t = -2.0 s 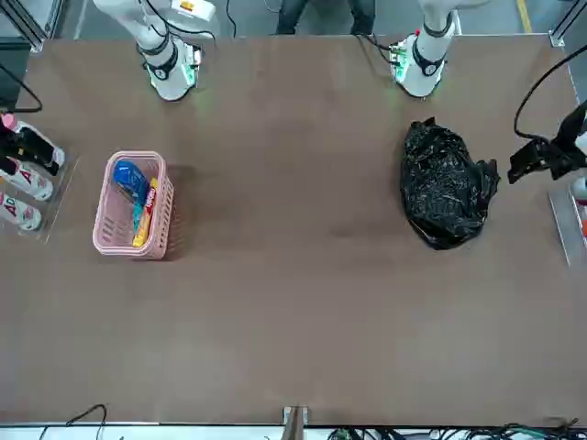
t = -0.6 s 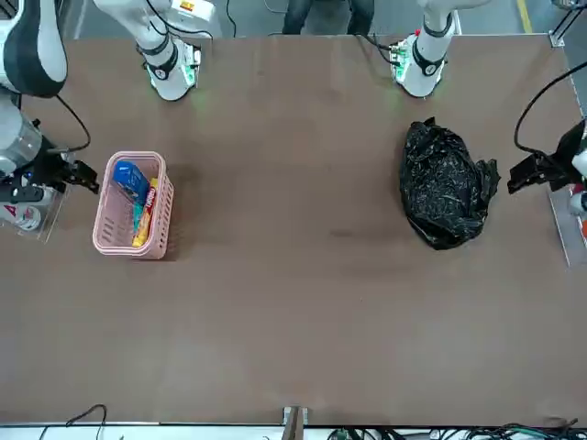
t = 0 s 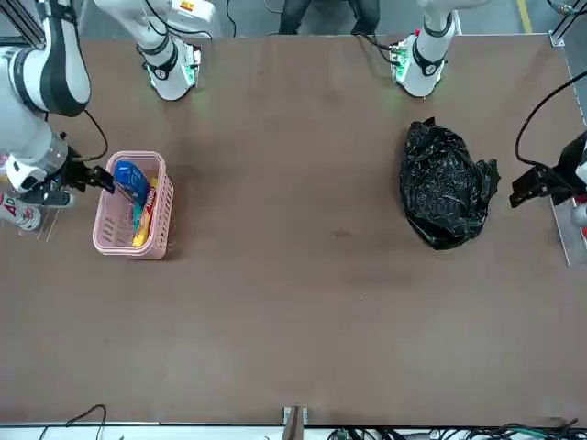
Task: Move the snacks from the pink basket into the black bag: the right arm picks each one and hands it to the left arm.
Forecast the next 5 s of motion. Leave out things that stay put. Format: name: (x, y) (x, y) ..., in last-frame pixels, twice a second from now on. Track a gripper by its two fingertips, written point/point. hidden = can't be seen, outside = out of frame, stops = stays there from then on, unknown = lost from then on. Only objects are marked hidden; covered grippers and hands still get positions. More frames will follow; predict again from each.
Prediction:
left gripper: (113, 192)/(113, 180) (122, 187)/(121, 174) (127, 184)/(126, 171) (130, 180)/(129, 168) (132, 179)/(134, 167) (134, 179)/(137, 167) stops
right gripper: (513, 205)/(514, 185) (516, 206)/(517, 186) (516, 206)/(518, 186) (517, 205)/(519, 185) (524, 203)/(525, 183) (525, 195)/(528, 177) (514, 194)/(517, 175) stops

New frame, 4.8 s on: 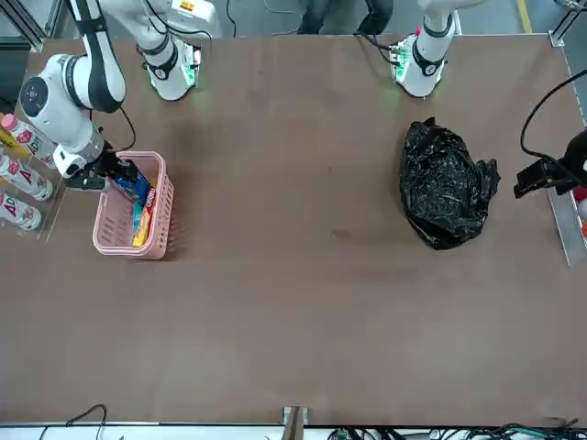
blue snack box: (132, 182) (132, 182) (131, 181) (122, 172) (113, 163) (124, 158) (166, 160) (208, 161) (257, 170) (281, 185) (307, 175)
left gripper: (132, 181)/(136, 171) (132, 181)/(136, 171) (130, 177)/(134, 168) (118, 167)/(121, 156) (106, 156)/(109, 144) (113, 152)/(115, 140) (150, 157)/(151, 148) (186, 161)/(187, 155) (234, 170)/(235, 164) (258, 185)/(259, 179) (284, 174)/(284, 169)
right gripper: (516, 197)/(518, 177) (510, 196)/(512, 175) (514, 194)/(515, 174) (515, 195)/(517, 175) (516, 196)/(518, 176) (505, 198)/(508, 176) (476, 204)/(478, 175) (447, 209)/(449, 174) (408, 212)/(415, 166) (379, 212)/(388, 163) (359, 219)/(360, 170)

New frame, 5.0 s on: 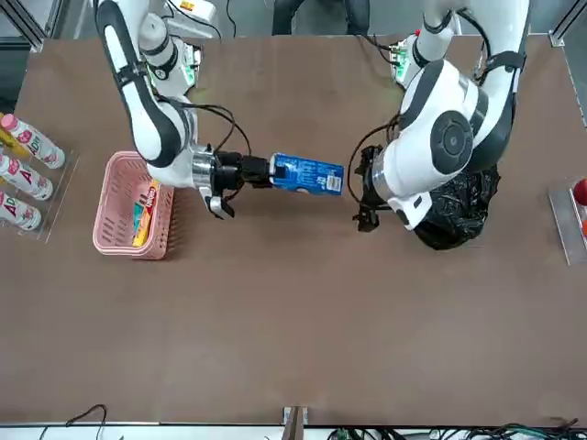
blue snack box: (307, 175) (319, 170) (318, 162) (320, 163) (322, 164) (322, 167) (337, 170) (378, 165) (404, 162) (424, 169) (444, 176)
left gripper: (284, 174)/(284, 169) (296, 173)/(296, 168) (299, 172)/(299, 167) (301, 173)/(301, 167) (303, 173)/(303, 167) (303, 175)/(303, 167) (302, 182)/(300, 168) (294, 192)/(292, 177) (249, 225)/(252, 208) (213, 209)/(212, 192) (177, 192)/(172, 176)
right gripper: (359, 219)/(360, 170) (351, 197)/(351, 160) (343, 175)/(339, 145) (343, 173)/(340, 148) (343, 171)/(340, 151) (343, 170)/(341, 156) (359, 173)/(358, 164) (397, 174)/(399, 166) (419, 173)/(422, 166) (441, 179)/(443, 171) (462, 185)/(464, 176)

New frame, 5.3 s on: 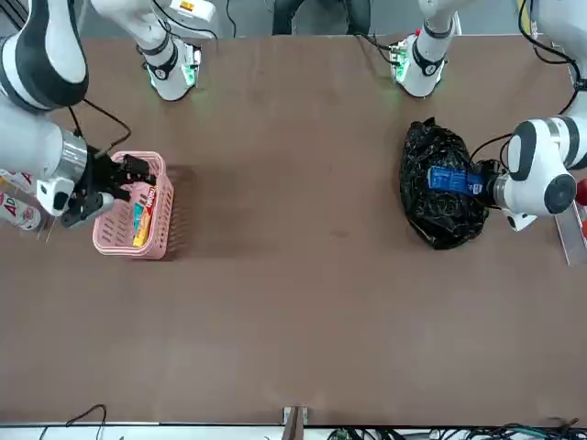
blue snack box: (456, 181) (459, 197) stops
left gripper: (155, 182)/(148, 167) (138, 179)/(134, 164) (135, 187)/(131, 173) (140, 189)/(138, 177) (144, 191)/(142, 179) (146, 192)/(145, 181) (148, 193)/(148, 182) (151, 194)/(151, 183) (152, 196)/(153, 185) (152, 198)/(155, 187) (152, 200)/(156, 189)
right gripper: (475, 188)/(477, 179) (483, 215)/(481, 171) (489, 224)/(486, 170) (492, 220)/(497, 172) (501, 198)/(504, 173) (503, 179)/(503, 163) (494, 173)/(495, 157) (486, 167)/(486, 152) (479, 162)/(480, 148) stops

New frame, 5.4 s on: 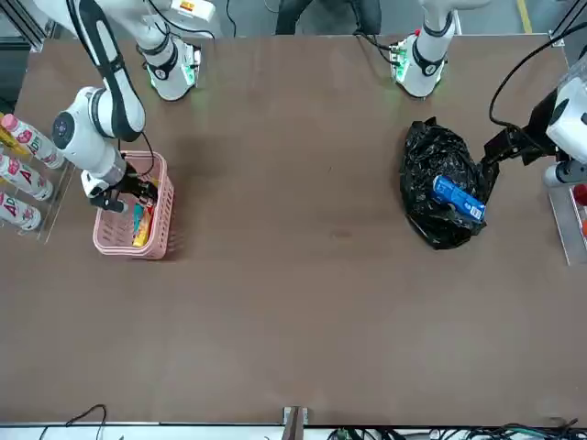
yellow and red wafer pack: (147, 213) (148, 212) (148, 212) (147, 212) (145, 212) (145, 212) (144, 213) (143, 210) (141, 207) (139, 202) (138, 198)
left gripper: (152, 202)/(157, 191) (153, 202)/(158, 192) (153, 202)/(158, 192) (153, 201)/(157, 192) (153, 200)/(155, 193) (153, 199)/(154, 193) (152, 198)/(153, 193) (145, 197)/(145, 191) (140, 192)/(140, 187) (137, 188)/(137, 183) (133, 183)/(133, 179)

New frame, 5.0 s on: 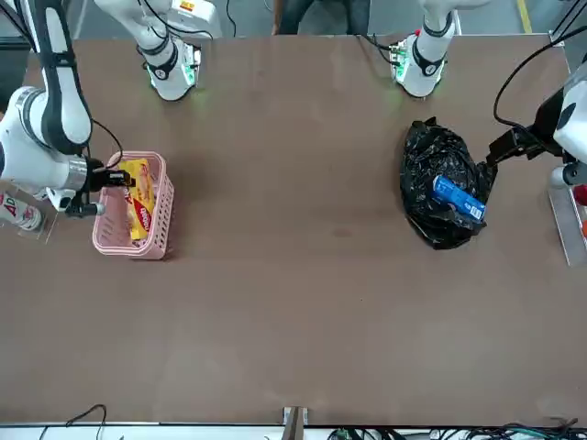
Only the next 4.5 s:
yellow and red wafer pack: (138, 198) (132, 192) (130, 192) (129, 194) (128, 194) (127, 191) (127, 187) (149, 188) (176, 191) (196, 195)
left gripper: (133, 183)/(133, 179) (127, 178)/(127, 173) (124, 177)/(124, 173) (122, 179)/(122, 175) (121, 179)/(121, 175) (118, 177)/(118, 172) (114, 173)/(114, 168) (132, 175)/(133, 170) (155, 179)/(157, 174) (175, 184)/(177, 179)
right gripper: (487, 162)/(490, 148) (487, 162)/(490, 148) (488, 162)/(490, 149) (487, 164)/(490, 151) (487, 165)/(490, 152) (486, 165)/(488, 152) (483, 166)/(486, 153) (468, 178)/(470, 158) (447, 190)/(447, 161) (420, 191)/(417, 154)

